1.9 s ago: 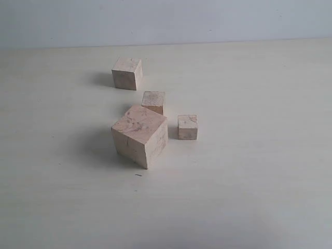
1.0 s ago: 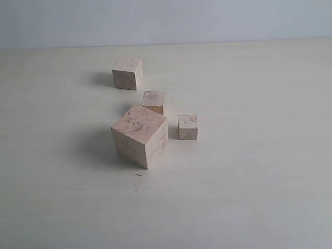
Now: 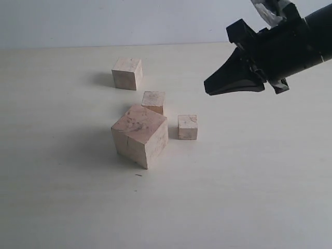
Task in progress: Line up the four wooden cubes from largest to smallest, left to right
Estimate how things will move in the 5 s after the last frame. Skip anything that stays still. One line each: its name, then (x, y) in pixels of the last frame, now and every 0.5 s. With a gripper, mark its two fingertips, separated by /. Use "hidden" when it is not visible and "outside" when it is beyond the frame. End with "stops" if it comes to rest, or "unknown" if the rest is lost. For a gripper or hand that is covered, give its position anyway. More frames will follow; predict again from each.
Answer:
largest wooden cube: (140, 136) (140, 136) (140, 136) (140, 136) (140, 136) (126, 132) (108, 128) (91, 123) (86, 126) (85, 129) (86, 125)
robot's right gripper: (206, 89)/(206, 89) (155, 80)/(165, 82) (121, 115)/(156, 89) (124, 129)/(159, 98) (129, 143)/(161, 110) (129, 143)/(155, 114) (107, 121)/(124, 90) (89, 124)/(93, 92) (84, 140)/(86, 110) (82, 133)/(87, 103) (82, 130)/(89, 101)

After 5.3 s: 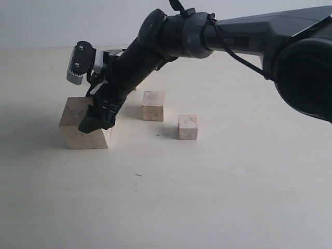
robot's right gripper: (82, 130)/(89, 101) (88, 133)/(93, 104) (88, 133)/(94, 104) (85, 134)/(93, 98) (69, 61)/(96, 33) (101, 44)/(124, 22) (131, 48)/(151, 31) (122, 72)/(133, 49) (103, 62)/(121, 48) (91, 46)/(115, 42) (113, 59)/(134, 46)

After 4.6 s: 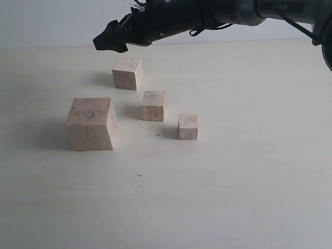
second-largest wooden cube: (127, 74) (127, 74) (127, 74) (116, 77) (106, 80) (105, 81) (101, 79) stops
robot's right gripper: (95, 43)/(118, 37) (115, 66)/(135, 52) (124, 64)/(145, 50) (108, 82)/(128, 67) (99, 84)/(118, 71) (101, 80)/(119, 68) (111, 75)/(111, 75) (86, 51)/(87, 51) (86, 33)/(91, 32) (64, 63)/(106, 54) (75, 66)/(113, 59)

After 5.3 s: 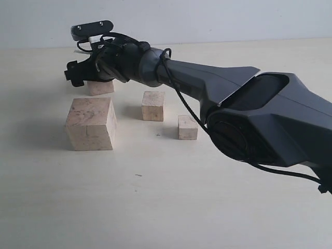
second-largest wooden cube: (100, 78) (101, 55) (97, 29) (86, 15) (75, 3) (116, 42) (123, 105) (133, 119) (152, 114) (147, 135) (139, 136)
robot's right gripper: (78, 73)/(115, 66) (88, 69)/(114, 62) (69, 16)/(101, 3) outside outside (75, 1)/outside (116, 144)/(132, 111) (98, 133)/(119, 99) (117, 150)/(131, 115) (141, 152)/(142, 120) (138, 139)/(145, 111)

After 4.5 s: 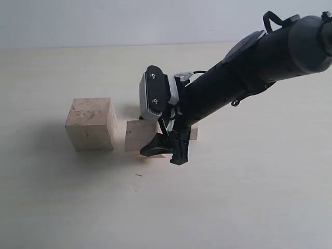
second-largest wooden cube: (145, 138) (139, 136) (134, 135) (136, 135) (136, 134) (135, 134) (133, 134) (131, 134) (129, 133) stops
robot's right gripper: (142, 154)/(142, 122) (138, 142)/(146, 114) (133, 146)/(140, 120) (129, 123)/(142, 93) (159, 127)/(167, 114) (156, 150)/(165, 138) (154, 136)/(164, 125) (150, 130)/(160, 120) (146, 127)/(156, 117) (146, 135)/(157, 125) (144, 151)/(154, 142)

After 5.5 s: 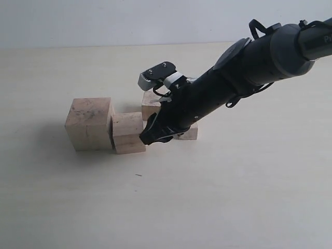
second-smallest wooden cube: (154, 106) (154, 106) (154, 106) (154, 106) (154, 106) (154, 106) (154, 106) (154, 106) (157, 93) (165, 97) (174, 113)
robot's right gripper: (141, 142)/(152, 133) (136, 137)/(148, 129) (131, 132)/(144, 126) (129, 133)/(142, 128) (135, 82)/(150, 79) (136, 63)/(151, 63) (141, 74)/(158, 72) (137, 91)/(166, 89) (142, 103)/(166, 99) (143, 76)/(167, 62) (167, 143)/(173, 116)

